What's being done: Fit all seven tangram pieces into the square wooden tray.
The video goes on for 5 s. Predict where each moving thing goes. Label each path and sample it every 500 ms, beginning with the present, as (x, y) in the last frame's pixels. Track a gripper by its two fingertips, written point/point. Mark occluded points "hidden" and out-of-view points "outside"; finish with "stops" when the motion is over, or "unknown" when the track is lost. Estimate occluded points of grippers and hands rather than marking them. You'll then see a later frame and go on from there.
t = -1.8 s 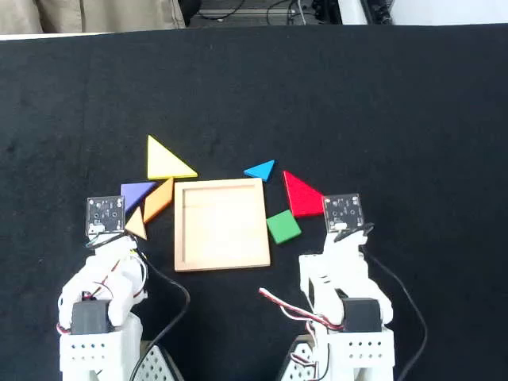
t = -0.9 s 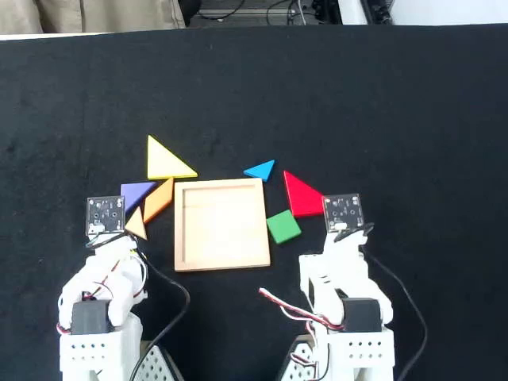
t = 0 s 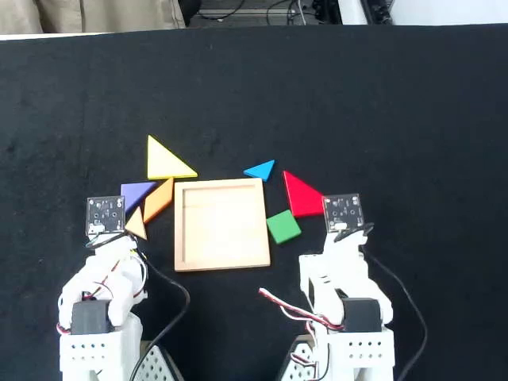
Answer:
left gripper: (125, 248)/(133, 249) (125, 248)/(133, 249) (125, 248)/(133, 249) (125, 248)/(133, 249) (125, 248)/(133, 249) (125, 242)/(132, 244) (120, 221)/(128, 222) (114, 193)/(121, 192) (114, 187)/(121, 185) (114, 180)/(121, 179) (109, 144)/(118, 143)
right gripper: (330, 256)/(322, 257) (330, 256)/(322, 257) (330, 256)/(322, 257) (330, 256)/(322, 257) (330, 256)/(322, 257) (330, 256)/(322, 257) (330, 242)/(321, 244) (329, 214)/(320, 215) (329, 205)/(320, 206) (329, 196)/(321, 198) (316, 165)/(306, 168)

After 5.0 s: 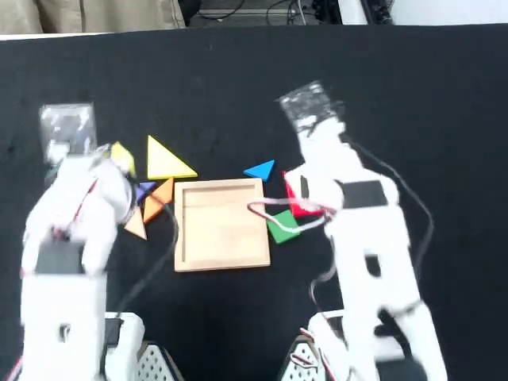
large red triangle: (305, 199) hidden hidden hidden hidden hidden hidden hidden hidden (317, 190) (320, 186)
left gripper: (109, 144)/(118, 143) (117, 153)/(126, 151) (125, 161)/(134, 159) (132, 167)/(141, 165) stops
right gripper: (316, 165)/(306, 168) (310, 176)/(306, 184) (305, 186)/(306, 200) (298, 196)/(305, 215) (296, 197)/(305, 219) (295, 196)/(306, 220) (298, 192)/(308, 215) (303, 187)/(312, 209) (307, 183)/(314, 205) (313, 179)/(317, 201) (318, 174)/(320, 197)

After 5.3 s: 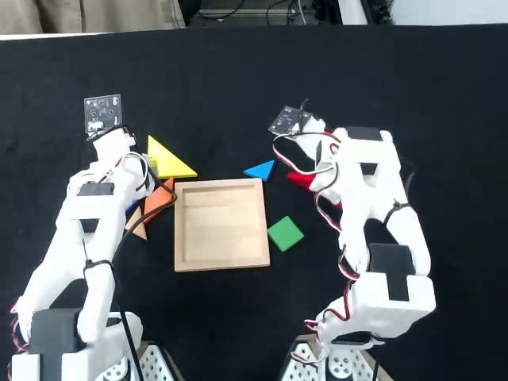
large red triangle: (321, 183) (292, 197) (225, 227) (219, 239) (214, 246) (214, 247) (215, 245) (215, 242) (216, 240) (215, 243) (219, 258)
square wooden tray: (221, 225) (221, 225) (221, 225) (220, 225) (216, 227) (216, 227) (216, 227) (216, 227) (216, 227) (216, 227) (220, 235)
left gripper: (132, 167)/(141, 165) (117, 162)/(125, 159) (89, 171)/(97, 166) stops
right gripper: (321, 170)/(321, 193) (289, 187)/(292, 208) (217, 219)/(230, 238) (211, 231)/(225, 250) (206, 237)/(221, 257) (206, 238)/(222, 259) (207, 231)/(222, 250) (208, 220)/(221, 235) (210, 210)/(221, 220) (210, 212)/(220, 221) (212, 226)/(222, 236)

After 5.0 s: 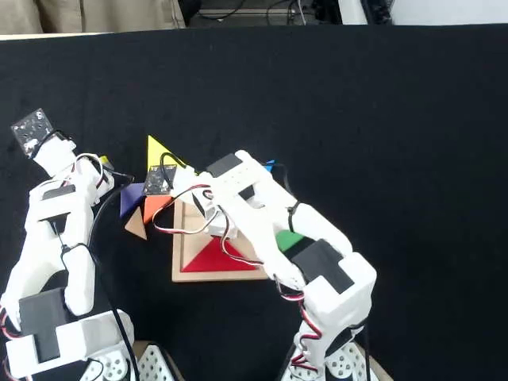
large yellow triangle: (164, 164) (164, 164) (164, 164) (164, 164) (164, 164) (164, 164) (164, 164) (160, 173) (156, 181) stops
orange parallelogram: (159, 200) (159, 200) (159, 200) (159, 200) (159, 200) (159, 200) (159, 200) (158, 206) (157, 213) stops
purple triangle: (133, 194) (133, 194) (133, 194) (133, 194) (133, 194) (133, 194) (132, 197) (129, 202) (126, 207) stops
left gripper: (90, 173)/(98, 167) (90, 173)/(98, 167) (108, 171)/(116, 172) (126, 169)/(134, 177) (134, 160)/(143, 171) (136, 167)/(145, 180) (133, 175)/(143, 190) (131, 175)/(140, 189) (128, 175)/(138, 189) (120, 167)/(129, 179) (140, 171)/(150, 178)
right gripper: (212, 226)/(222, 236) (233, 219)/(243, 229) (265, 203)/(268, 209) (298, 186)/(294, 190) (317, 176)/(308, 179) (312, 179)/(303, 181) stops

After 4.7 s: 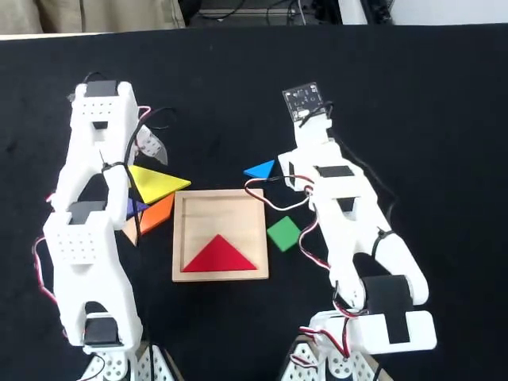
large yellow triangle: (155, 184) (155, 184) (155, 184) (152, 174) (148, 165) (142, 158) (135, 151) (131, 146) (124, 141) (123, 141) (126, 147)
left gripper: (116, 163)/(125, 173) (156, 176)/(167, 182) (160, 175)/(154, 202) (163, 168)/(151, 191) (160, 162)/(143, 181) (148, 158)/(129, 171) (136, 153)/(114, 160) (130, 149)/(107, 155) (125, 144)/(107, 150) (121, 141)/(110, 149) (121, 141)/(115, 153)

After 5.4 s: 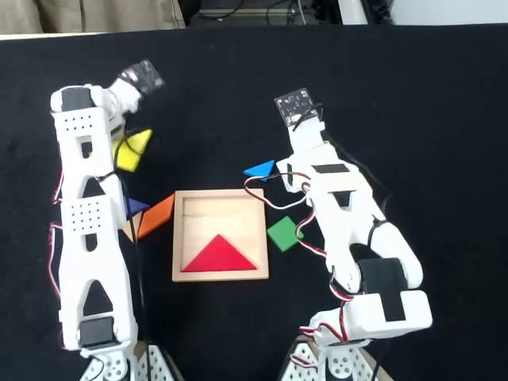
large yellow triangle: (129, 152) (132, 158) (134, 164) (136, 169) (135, 169) (135, 168) (135, 163) (136, 158) (139, 159) (152, 182) (150, 185)
left gripper: (121, 141)/(119, 156) (130, 151)/(131, 170) (139, 161)/(142, 184) (146, 169)/(151, 195) (145, 169)/(149, 196) (144, 168)/(148, 195) (144, 162)/(152, 186) (145, 156)/(155, 178) (148, 154)/(162, 172) (164, 164)/(182, 176) (159, 172)/(183, 183)

